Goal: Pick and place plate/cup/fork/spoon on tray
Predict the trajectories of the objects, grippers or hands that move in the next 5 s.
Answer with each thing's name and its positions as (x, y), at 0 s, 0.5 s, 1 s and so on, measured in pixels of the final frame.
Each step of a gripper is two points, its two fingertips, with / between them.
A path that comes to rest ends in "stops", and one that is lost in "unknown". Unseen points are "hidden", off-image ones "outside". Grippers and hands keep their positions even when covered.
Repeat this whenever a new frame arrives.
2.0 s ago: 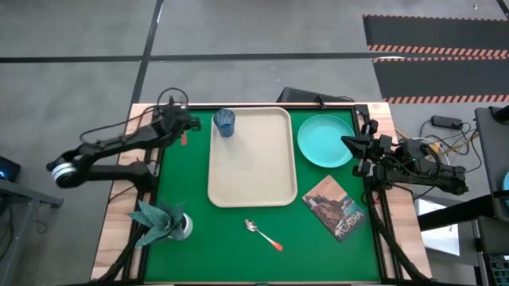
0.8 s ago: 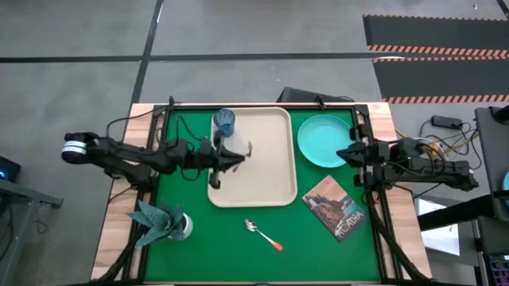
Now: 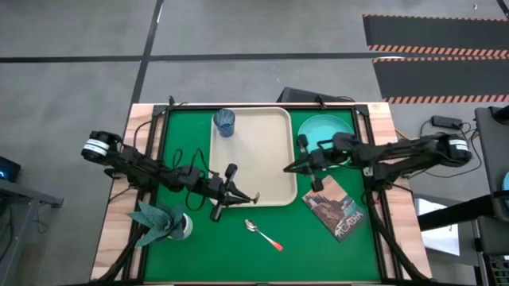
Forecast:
fork with orange handle: (247, 199) (247, 199) (247, 199) (247, 199) (247, 199) (246, 197) (246, 197) (247, 196) (248, 196) (250, 191) (254, 168)
robot's left gripper: (250, 200)/(250, 200) (250, 200)/(250, 201) (249, 200)/(249, 200) (249, 200)/(249, 200) (250, 199)/(250, 200) (249, 197)/(249, 197) (249, 197)/(249, 197) (250, 193)/(250, 193) (250, 191)/(250, 192) (249, 191)/(249, 191) (235, 171)/(235, 172)
robot's right gripper: (289, 168)/(289, 168) (273, 172)/(273, 172) (271, 174)/(271, 174) (271, 174)/(270, 173) (271, 173)/(268, 164) (267, 186)/(261, 175) (266, 201)/(257, 192) (265, 203)/(257, 196) (261, 200)/(259, 198) (259, 198)/(259, 198) (256, 156)/(256, 156)

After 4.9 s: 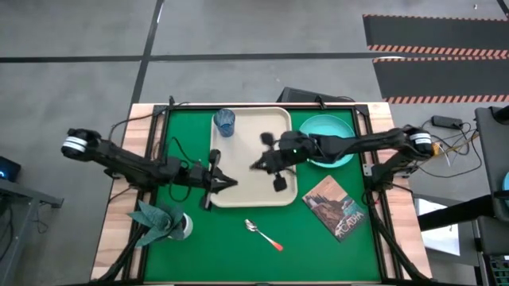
fork with orange handle: (254, 168) (256, 164) (258, 162) (259, 163) (260, 163) (261, 160) (262, 158) (265, 154) (269, 149) stops
robot's left gripper: (238, 182)/(238, 182) (225, 149)/(225, 149) (226, 149)/(226, 150) (219, 146)/(219, 147) stops
robot's right gripper: (253, 167)/(253, 167) (260, 144)/(260, 144) (247, 139)/(247, 139) (245, 146)/(245, 146) (241, 156)/(241, 156) (240, 157)/(241, 155) (240, 163)/(241, 159) (252, 160)/(251, 155) (257, 155)/(256, 148) (260, 152)/(259, 147) (260, 153)/(260, 149)

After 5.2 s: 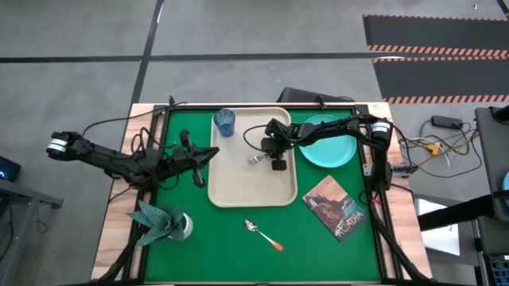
fork with orange handle: (271, 153) (266, 152) (258, 160) (253, 168) (249, 173) (247, 177) (248, 178) stops
robot's right gripper: (261, 153)/(260, 150) (259, 150)/(259, 150) (250, 154)/(250, 154) (245, 170)/(245, 170) (235, 174)/(235, 174) (242, 177)/(242, 177) stops

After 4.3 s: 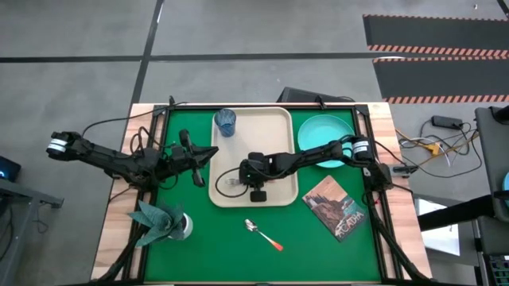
robot's left gripper: (218, 147)/(218, 147) (218, 147)/(218, 147) (218, 147)/(218, 147) (218, 147)/(218, 147) (224, 151)/(224, 151) (250, 172)/(250, 172) (249, 185)/(249, 185) (252, 175)/(252, 176) (256, 171)/(256, 171) (254, 173)/(254, 173) (257, 180)/(257, 180)
robot's right gripper: (243, 181)/(242, 180) (242, 182)/(241, 178) (249, 178)/(248, 175) (258, 179)/(258, 176) (266, 169)/(267, 166) (284, 163)/(285, 160) (290, 163)/(291, 159) (286, 163)/(286, 160) (282, 166)/(283, 163) stops

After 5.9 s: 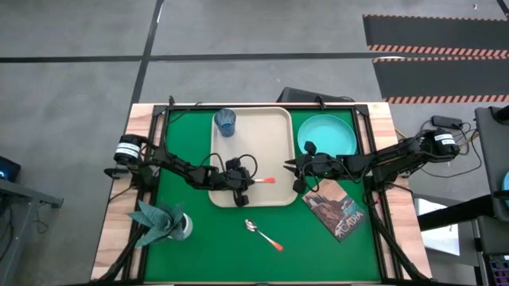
robot's left gripper: (255, 182)/(255, 182) (255, 183)/(255, 183) (244, 181)/(244, 181) (242, 180)/(242, 180) (242, 172)/(242, 173) (237, 164)/(237, 164) stops
robot's right gripper: (281, 166)/(282, 163) (281, 167)/(282, 164) (274, 173)/(274, 170) (253, 182)/(253, 179) (243, 176)/(243, 173) (240, 177)/(240, 177) (239, 184)/(239, 184) (235, 181)/(235, 181) (230, 185)/(230, 185) (229, 188)/(229, 187) (236, 187)/(236, 187)

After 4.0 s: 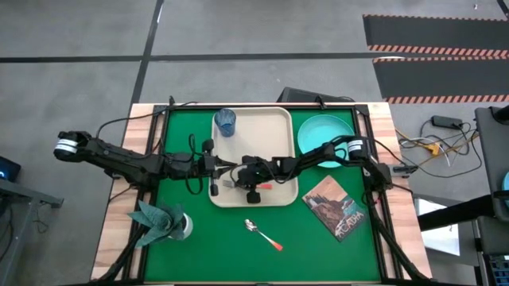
robot's right gripper: (230, 185)/(230, 185) (229, 188)/(229, 187) (236, 187)/(236, 187) (269, 150)/(269, 150) (298, 161)/(298, 161) (307, 160)/(310, 157) (300, 161)/(305, 155) (300, 163)/(304, 158) (302, 160)/(303, 159) (304, 160)/(304, 159) (302, 155)/(302, 155)

